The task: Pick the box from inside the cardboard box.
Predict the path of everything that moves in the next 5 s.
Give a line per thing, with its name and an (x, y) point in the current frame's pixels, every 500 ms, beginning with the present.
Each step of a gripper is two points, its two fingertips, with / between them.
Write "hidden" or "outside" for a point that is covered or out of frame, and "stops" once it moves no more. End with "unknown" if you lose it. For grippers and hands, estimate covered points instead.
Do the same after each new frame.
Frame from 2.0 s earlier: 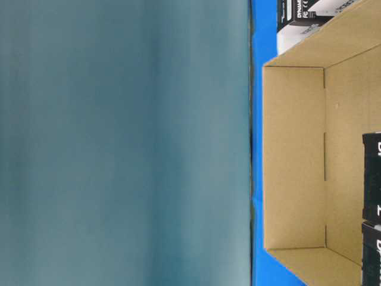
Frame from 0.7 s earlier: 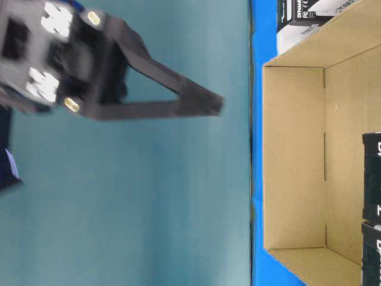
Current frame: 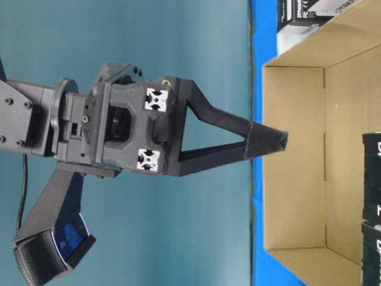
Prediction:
small black Dynamixel box: (373, 178) (373, 178) (373, 178) (373, 178) (374, 178) (374, 178) (367, 175) (355, 174) (347, 166) (341, 161) (339, 161)
robot's right gripper: (278, 155)/(276, 154) (287, 179)/(268, 174) (309, 197)/(299, 180) (374, 199)/(347, 180) outside/(358, 180) outside/(365, 174) (370, 183)/(348, 162) (339, 184)/(325, 162) (314, 172)/(302, 157) (305, 171)/(294, 157) (255, 189)/(255, 174)

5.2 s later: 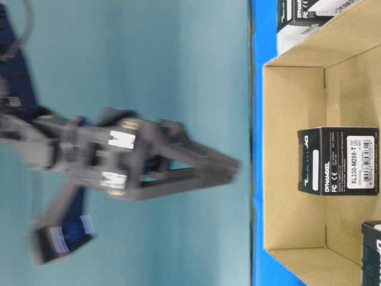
small black Dynamixel box: (339, 161) (339, 161) (339, 161) (339, 161) (339, 161) (339, 161) (339, 161) (335, 163) (274, 158) (127, 120) (33, 61)
robot's right gripper: (218, 188)/(226, 177) (98, 141)/(122, 146) (58, 131)/(89, 141) (156, 176)/(157, 176) (260, 178)/(241, 176) (307, 171)/(280, 168) (343, 179)/(309, 173) (351, 174)/(325, 171) (278, 188)/(263, 185) (115, 123)/(126, 131) outside/(11, 69)

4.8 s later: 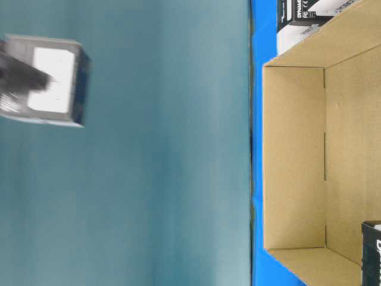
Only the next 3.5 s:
small black Dynamixel box: (44, 81) (17, 26) (145, 2) hidden hidden hidden hidden hidden
robot's right gripper: (27, 88)/(53, 99) outside/(7, 30) outside outside outside outside outside outside

